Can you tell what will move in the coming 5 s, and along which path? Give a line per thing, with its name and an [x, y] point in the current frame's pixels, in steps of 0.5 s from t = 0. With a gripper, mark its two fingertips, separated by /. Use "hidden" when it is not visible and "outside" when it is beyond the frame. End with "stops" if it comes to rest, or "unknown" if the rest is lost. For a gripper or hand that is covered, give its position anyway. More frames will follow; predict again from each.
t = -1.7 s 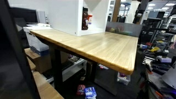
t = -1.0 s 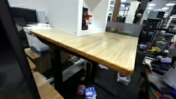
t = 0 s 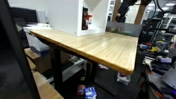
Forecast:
gripper: [118, 22]/[116, 21] [111, 21]/[108, 20] [107, 20]/[103, 19] [102, 20]/[98, 19] [98, 20]/[93, 20] [96, 21]/[91, 21] [96, 22]/[91, 21] [93, 21]/[88, 21] [89, 21]/[84, 21] [87, 21]/[82, 20] [87, 21]/[81, 20]

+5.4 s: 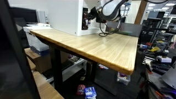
gripper: [86, 21]/[81, 20] [84, 19]/[79, 19] [82, 20]/[79, 19] [82, 19]/[78, 18] [82, 17]/[78, 16] [82, 17]/[78, 17] [83, 21]/[80, 21] [82, 22]/[82, 22] [84, 23]/[82, 23] [86, 23]/[81, 23] [85, 21]/[79, 21]

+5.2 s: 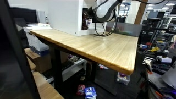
gripper: [85, 20]/[79, 20] [84, 20]/[78, 19] [84, 19]/[77, 19] [83, 19]/[77, 19] [82, 19]/[76, 19] [81, 19]/[75, 18] [81, 19]/[74, 19] [79, 20]/[75, 20] [79, 20]/[75, 20] [79, 20]/[75, 20] [80, 20]/[77, 20]

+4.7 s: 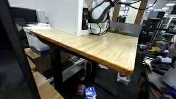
small orange-red carton: hidden hidden hidden hidden hidden [91, 21] [95, 23] [97, 24] [100, 26] [103, 28] [106, 31]
gripper: [79, 20]/[76, 20] [81, 20]/[77, 20] [83, 20]/[79, 20] [84, 19]/[81, 19] [88, 19]/[84, 18] [92, 19]/[89, 19] [96, 22]/[93, 21] [98, 22]/[95, 22] [100, 23]/[97, 23] [104, 28]/[101, 28] [106, 28]/[104, 29]

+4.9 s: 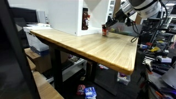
small orange-red carton: [105, 30] [108, 31] stops
gripper: [105, 28]/[103, 28] [107, 28]/[105, 29] [110, 24]/[106, 26] [112, 20]/[110, 21] [116, 14]/[114, 15] [115, 18]/[114, 18] [112, 22]/[110, 22] [110, 24]/[108, 25] [109, 26]/[107, 27] [110, 27]/[108, 29] [110, 29]/[109, 30]

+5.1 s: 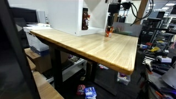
small orange-red carton: [109, 32] [109, 21] [113, 8] [116, 1] hidden hidden hidden hidden [107, 0] [103, 5] [99, 14]
gripper: [110, 29]/[109, 31] [109, 23]/[107, 24] [113, 8]/[112, 8] outside outside outside outside outside outside [103, 4]/[103, 3] [98, 11]/[97, 11]

